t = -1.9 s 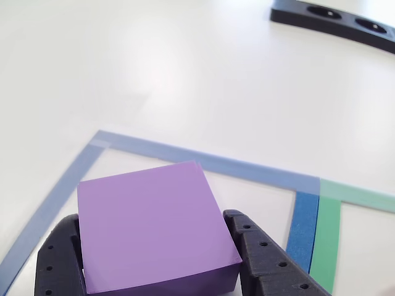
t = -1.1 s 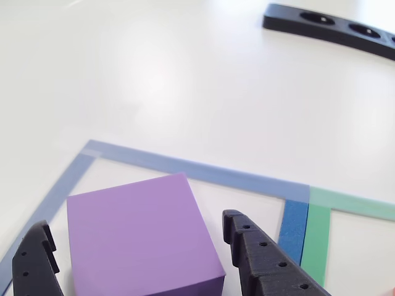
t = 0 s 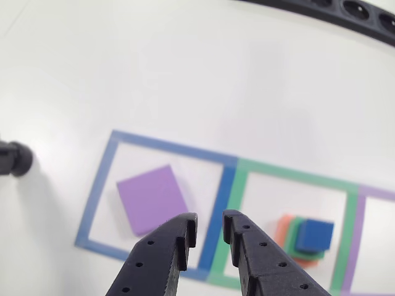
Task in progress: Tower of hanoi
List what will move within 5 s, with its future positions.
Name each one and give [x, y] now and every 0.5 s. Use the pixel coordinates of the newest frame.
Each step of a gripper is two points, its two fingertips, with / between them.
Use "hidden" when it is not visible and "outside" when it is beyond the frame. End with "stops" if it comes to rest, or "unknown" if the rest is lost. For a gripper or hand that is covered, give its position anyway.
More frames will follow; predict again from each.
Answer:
purple block: [154, 201] [122, 171] [82, 191] [41, 224] [0, 256] [0, 257] [0, 255] [0, 261] [0, 260] [0, 263] [19, 260]
small blue cube: [315, 236] [245, 174] [210, 180] [183, 202] [156, 224] [151, 222] [162, 222] [185, 230] [190, 231] [194, 235] [194, 235]
green cube: [305, 239] [243, 180] [211, 190] [186, 217] [161, 245] [157, 247] [167, 251] [188, 261] [192, 262] [195, 269] [199, 268]
black two-finger gripper: [193, 215]/[228, 212] [193, 215]/[228, 212] [153, 216]/[228, 212] [102, 218]/[228, 212] [52, 220]/[228, 212] [54, 219]/[228, 212] [62, 218]/[228, 212] [77, 216]/[228, 212] [119, 214]/[230, 212] [156, 212]/[231, 212] [156, 212]/[231, 212]

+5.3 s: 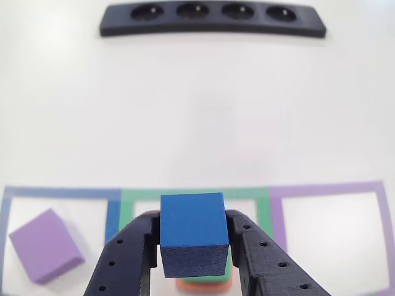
purple block: [47, 247] [135, 167] [174, 170] [178, 214] [181, 233] [185, 245] [187, 258] [183, 279] [156, 255] [114, 175] [86, 140]
small blue cube: [194, 235] [194, 235] [194, 235] [194, 235] [194, 235] [194, 235] [192, 239] [184, 265] [153, 249] [107, 170] [79, 135]
green cube: [204, 258] [260, 192] [306, 213] [374, 271] hidden hidden hidden hidden hidden [264, 195] [203, 131]
black two-finger gripper: [156, 212]/[231, 212] [156, 212]/[231, 212] [156, 212]/[231, 212] [156, 212]/[231, 212] [156, 212]/[231, 212] [156, 212]/[231, 212] [137, 212]/[229, 212] [144, 212]/[228, 212] [176, 213]/[228, 212] [193, 215]/[228, 212] [184, 214]/[228, 212]

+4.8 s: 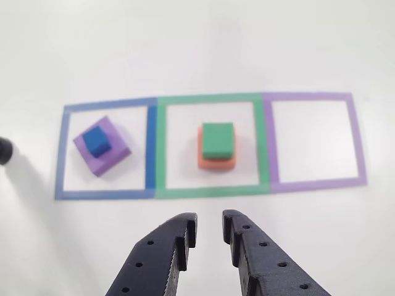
purple block: [102, 146] [62, 130] [25, 162] [0, 224] [0, 255] [0, 254] [0, 256] hidden hidden hidden [0, 256]
small blue cube: [96, 142] [54, 125] [16, 157] [0, 207] hidden hidden hidden hidden hidden hidden hidden
green cube: [218, 141] [180, 115] [161, 141] [138, 194] [150, 221] [151, 217] [146, 222] [156, 233] [173, 238] [177, 234] [180, 232]
black two-finger gripper: [193, 215]/[228, 212] [172, 213]/[228, 212] [85, 216]/[228, 212] [31, 224]/[228, 212] [24, 226]/[228, 212] [24, 226]/[228, 212] [24, 226]/[228, 212] [30, 225]/[228, 212] [52, 220]/[229, 212] [101, 215]/[230, 212] [130, 212]/[231, 212]

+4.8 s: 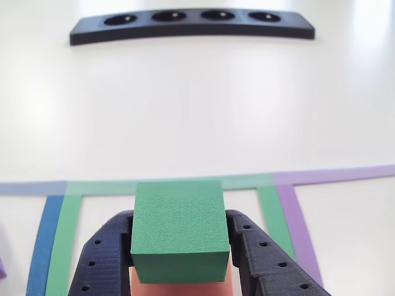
purple block: [0, 262] [0, 246] [0, 229] [0, 213] hidden hidden hidden hidden hidden hidden [51, 117]
small blue cube: hidden hidden hidden [0, 208] hidden hidden hidden hidden hidden hidden [41, 113]
green cube: [180, 232] [180, 232] [180, 232] [180, 232] [180, 232] [180, 232] [180, 232] [178, 233] [184, 227] [206, 206] [272, 139]
black two-finger gripper: [130, 212]/[231, 212] [130, 212]/[231, 212] [130, 212]/[231, 212] [130, 212]/[231, 212] [130, 212]/[231, 212] [130, 212]/[231, 212] [130, 212]/[231, 212] [123, 212]/[230, 212] [128, 213]/[228, 212] [166, 214]/[228, 212] [188, 214]/[228, 212]

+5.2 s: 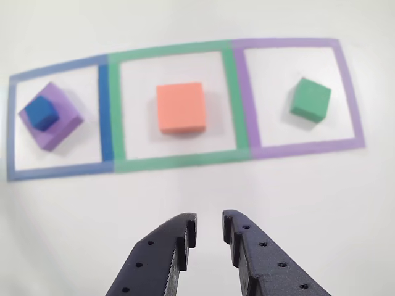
purple block: [51, 117] [118, 101] [140, 142] [141, 205] [147, 223] [152, 245] [167, 259] [182, 261] [179, 271] [173, 282] [167, 294]
small blue cube: [41, 113] [112, 94] [135, 134] [134, 189] [139, 202] [144, 224] [160, 237] [180, 240] [187, 240] [190, 239] [193, 239]
green cube: [310, 101] [363, 139] [388, 173] hidden hidden hidden hidden hidden hidden hidden hidden
black two-finger gripper: [193, 215]/[228, 212] [162, 214]/[228, 212] [91, 216]/[228, 212] [49, 221]/[228, 212] [45, 221]/[228, 212] [45, 221]/[228, 212] [45, 221]/[228, 212] [47, 221]/[228, 212] [76, 218]/[229, 212] [112, 216]/[229, 212] [149, 213]/[230, 212]

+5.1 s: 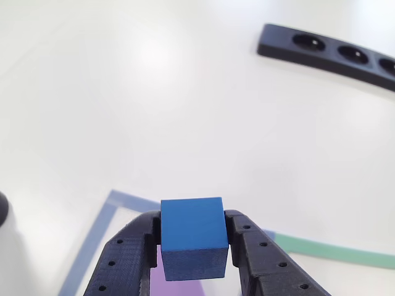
purple block: [165, 295] [116, 226] [62, 180] [0, 219] hidden hidden hidden hidden hidden hidden hidden
small blue cube: [194, 239] [194, 239] [194, 239] [194, 239] [194, 239] [194, 239] [194, 239] [194, 239] [194, 239] [193, 242] [192, 259]
green cube: hidden hidden [284, 164] [211, 155] [173, 197] [159, 260] [155, 270] [164, 274] [178, 268] [178, 268] [181, 284]
black two-finger gripper: [156, 212]/[230, 212] [156, 212]/[230, 212] [156, 212]/[230, 212] [156, 212]/[230, 212] [156, 212]/[230, 212] [156, 212]/[230, 212] [156, 212]/[230, 212] [156, 212]/[230, 212] [156, 212]/[230, 212] [142, 212]/[229, 212] [124, 212]/[228, 212]

